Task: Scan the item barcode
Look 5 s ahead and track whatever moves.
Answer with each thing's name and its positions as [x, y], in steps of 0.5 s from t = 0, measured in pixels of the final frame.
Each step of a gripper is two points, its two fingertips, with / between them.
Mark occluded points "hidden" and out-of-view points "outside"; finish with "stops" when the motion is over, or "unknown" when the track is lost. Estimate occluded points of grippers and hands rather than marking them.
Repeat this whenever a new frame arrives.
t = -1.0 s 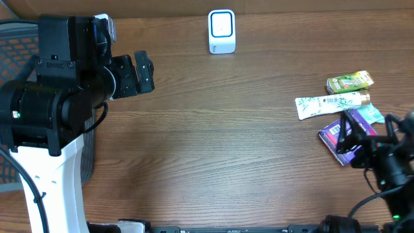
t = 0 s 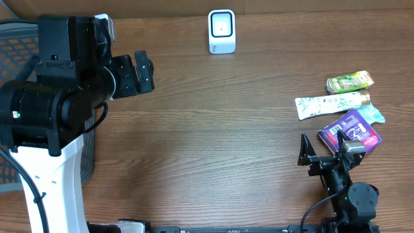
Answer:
robot's left gripper: [105, 75]/[149, 67] [105, 75]/[149, 67] [106, 80]/[149, 73] [121, 46]/[166, 49] [122, 94]/[162, 102] [121, 130]/[157, 132] [118, 137]/[153, 137] stops

